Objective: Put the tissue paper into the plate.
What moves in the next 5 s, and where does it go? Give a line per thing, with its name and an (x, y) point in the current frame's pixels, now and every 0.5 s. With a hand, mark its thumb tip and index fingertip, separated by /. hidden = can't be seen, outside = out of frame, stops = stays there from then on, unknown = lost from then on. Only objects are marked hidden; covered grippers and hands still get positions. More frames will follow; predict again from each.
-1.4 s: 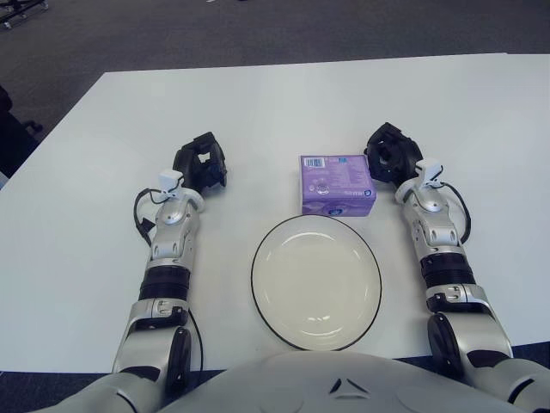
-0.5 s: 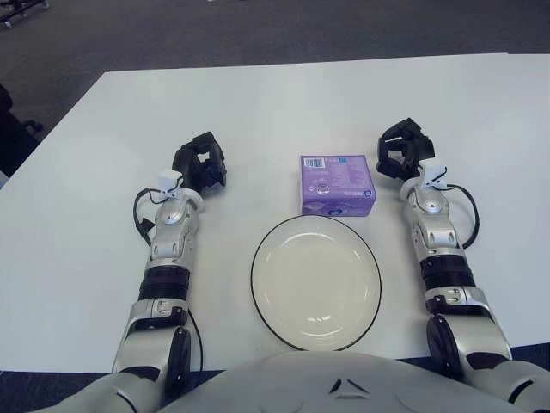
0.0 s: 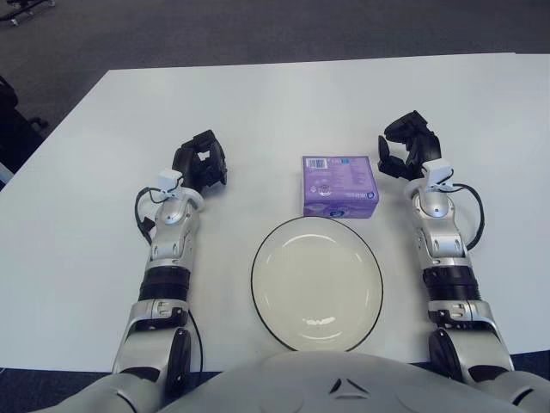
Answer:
right robot hand: (381, 137)/(385, 132) (378, 144)/(383, 132) (375, 150)/(381, 132) (369, 162)/(368, 129) (362, 174)/(349, 125) (358, 184)/(334, 131) (354, 195)/(324, 141) (349, 202)/(315, 146) (343, 206)/(308, 150) (339, 209)/(306, 153) (339, 212)/(310, 154)

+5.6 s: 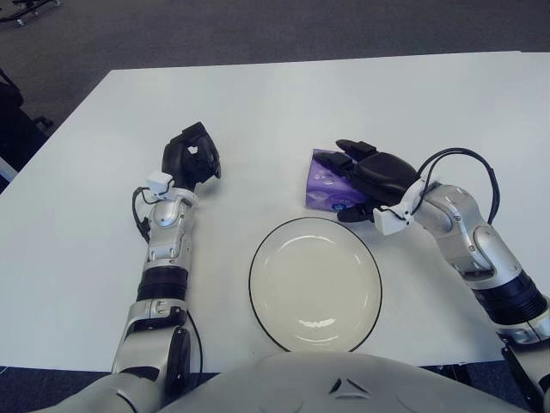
purple tissue pack: (344, 182) (350, 176) (357, 175) (366, 177) (370, 181) (373, 182) (372, 183) (370, 182) (369, 176) (360, 156) (359, 145)
right robot hand: (338, 216)/(314, 156) (345, 212)/(324, 152) (352, 211)/(329, 152) (352, 206)/(335, 157) (351, 203)/(340, 160) (357, 204)/(342, 162) (361, 205)/(342, 165) (362, 205)/(343, 166) (365, 198)/(350, 161) (372, 171)/(363, 133) (376, 152)/(370, 115)

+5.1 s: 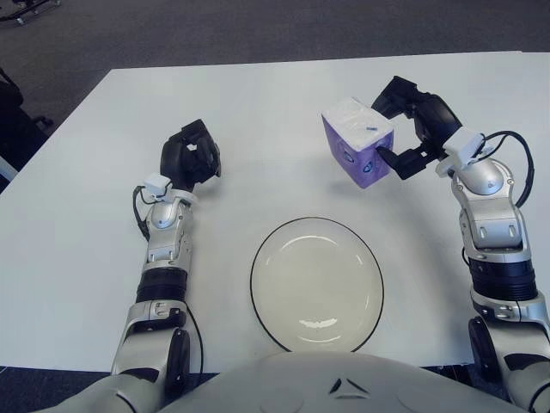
purple tissue pack: (359, 143) (363, 142) (361, 141) (359, 139) (357, 141) (351, 152) (340, 165) (330, 179) (328, 202) (327, 225) (333, 240)
right robot hand: (377, 149)/(371, 113) (378, 143)/(371, 109) (377, 142)/(369, 108) (375, 143)/(366, 109) (375, 147)/(366, 111) (373, 159)/(360, 121) (369, 173)/(350, 135) (365, 188)/(340, 148) (367, 203)/(336, 169) (369, 219)/(333, 190) (370, 228)/(328, 198)

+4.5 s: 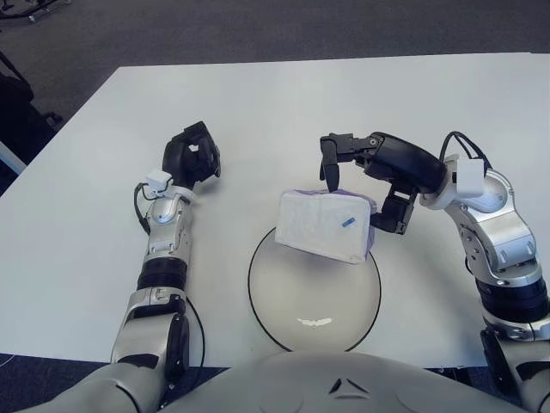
purple tissue pack: (327, 225) (333, 240) (339, 255) (340, 270) (340, 279) (338, 279) (337, 279) (338, 279) (340, 278) stops
right robot hand: (369, 219)/(333, 190) (370, 228)/(328, 198) (372, 236)/(323, 207) (373, 240)/(307, 200) (377, 233)/(301, 183) (384, 211)/(315, 154) (387, 171)/(341, 120) (395, 137)/(363, 97) (403, 108)/(382, 89) (406, 106)/(394, 105) (399, 129)/(390, 129)

